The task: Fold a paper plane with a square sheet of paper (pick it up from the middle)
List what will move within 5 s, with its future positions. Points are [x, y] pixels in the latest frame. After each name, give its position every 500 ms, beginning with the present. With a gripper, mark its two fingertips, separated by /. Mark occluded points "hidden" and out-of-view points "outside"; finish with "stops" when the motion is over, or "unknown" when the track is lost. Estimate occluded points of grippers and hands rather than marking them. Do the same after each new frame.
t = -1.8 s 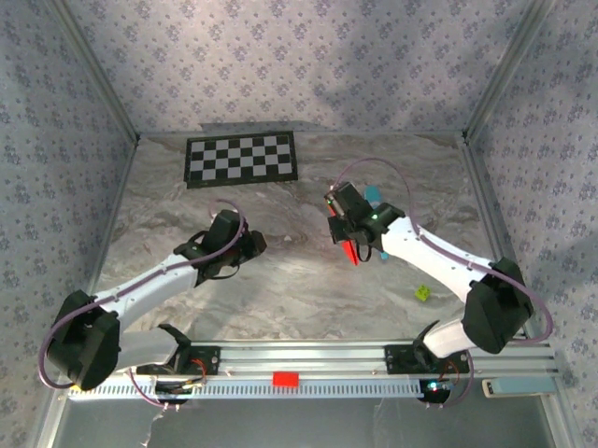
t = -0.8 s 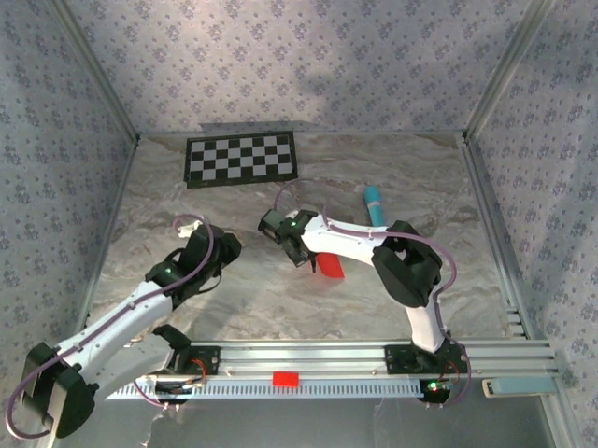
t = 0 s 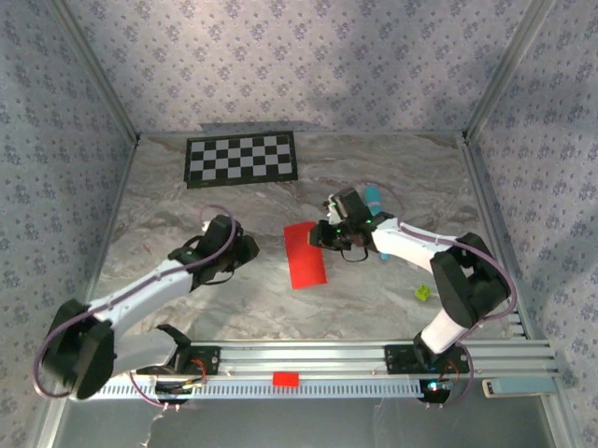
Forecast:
robot's left gripper: [245, 252]/[254, 247] [274, 255]/[281, 250] [282, 260]/[289, 256] [289, 261]/[295, 257] [292, 261]/[296, 259] [293, 259]/[298, 256] stops
robot's right gripper: [310, 241]/[315, 242] [314, 254]/[315, 254] [317, 259]/[317, 260] [317, 259]/[317, 260] [317, 259]/[317, 260] [316, 259]/[317, 260] [316, 259]/[317, 260] [312, 243]/[324, 245] [285, 281]/[296, 266] [293, 281]/[300, 270] [297, 277]/[299, 273]

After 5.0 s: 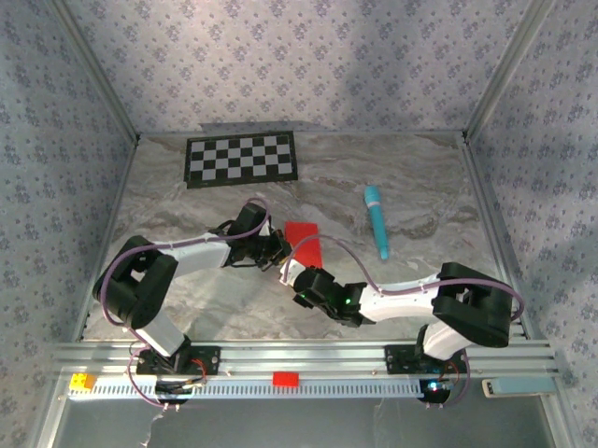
robot's left gripper: [293, 255]/[293, 255] [286, 258]/[291, 254] [277, 242]/[282, 238] [290, 232]/[293, 231] [294, 244]/[295, 243] stops
robot's right gripper: [297, 277]/[299, 273] [301, 272]/[301, 272] [298, 275]/[298, 275] [292, 279]/[292, 279] [293, 278]/[294, 278] [304, 270]/[304, 270] stops

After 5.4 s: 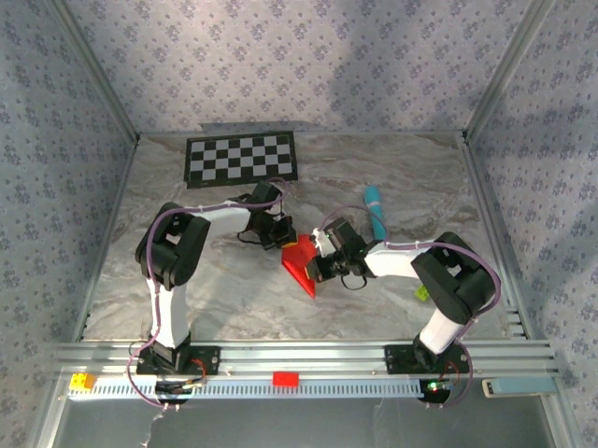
robot's left gripper: [295, 244]/[295, 244] [294, 243]/[297, 241] [294, 240]/[294, 240] [297, 264]/[297, 264] [296, 266]/[296, 266] stops
robot's right gripper: [308, 272]/[308, 272] [307, 272]/[308, 272] [307, 271]/[307, 271] [307, 271]/[307, 271] [307, 271]/[307, 271] [306, 271]/[307, 270] [306, 261]/[310, 260] [299, 285]/[299, 285] [300, 289]/[300, 289] [302, 290]/[302, 290] [310, 294]/[310, 294]

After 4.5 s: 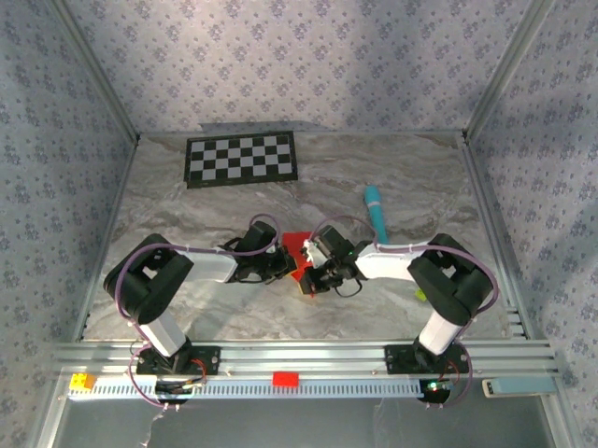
robot's left gripper: [295, 269]/[295, 269] [296, 269]/[296, 269] [296, 269]/[296, 269] [296, 269]/[296, 269] [298, 264]/[298, 264] [299, 271]/[299, 271] [290, 263]/[290, 263] [279, 256]/[279, 256] [284, 251]/[284, 251] [286, 262]/[286, 262] [286, 262]/[286, 262]
robot's right gripper: [302, 290]/[303, 290] [310, 294]/[310, 294] [316, 292]/[316, 292] [302, 281]/[303, 281] [308, 285]/[308, 285] [308, 285]/[308, 285] [306, 283]/[307, 283] [307, 282]/[307, 282] [307, 283]/[307, 283] [309, 283]/[309, 283] [294, 279]/[294, 279]

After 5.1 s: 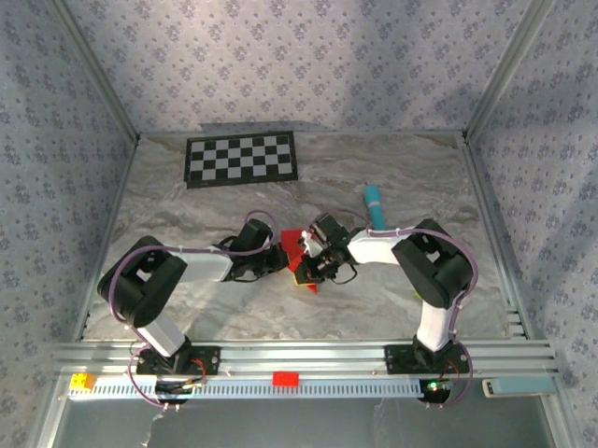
robot's left gripper: [287, 262]/[287, 262] [287, 262]/[287, 262] [286, 270]/[286, 270] [274, 263]/[282, 259] [263, 259]/[272, 252] [268, 263]/[277, 256] [271, 262]/[279, 254] [273, 262]/[282, 255] [277, 261]/[286, 253] [283, 258]/[291, 249] [289, 245]/[290, 243]
robot's right gripper: [297, 283]/[297, 283] [312, 293]/[314, 293] [318, 272]/[325, 272] [317, 261]/[330, 262] [314, 268]/[324, 269] [307, 269]/[316, 269] [303, 271]/[310, 270] [306, 270]/[309, 270] [312, 265]/[313, 265] stops

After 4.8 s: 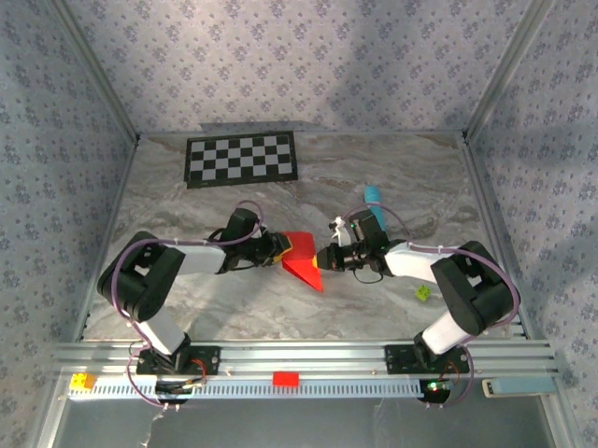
robot's left gripper: [286, 252]/[291, 247] [285, 247]/[285, 247] [281, 245]/[281, 245] [279, 246]/[280, 245] [279, 246]/[280, 245] [278, 247]/[281, 244] [267, 249]/[278, 238] [264, 247]/[274, 236] [271, 252]/[284, 238] [276, 250]/[281, 244] [278, 250]/[278, 250]
robot's right gripper: [314, 263]/[314, 263] [322, 258]/[333, 258] [301, 285]/[312, 274] [302, 279]/[310, 269] [304, 274]/[307, 270] [305, 272]/[305, 272] [304, 271]/[305, 271] [303, 270]/[303, 270] [303, 274]/[303, 274] stops

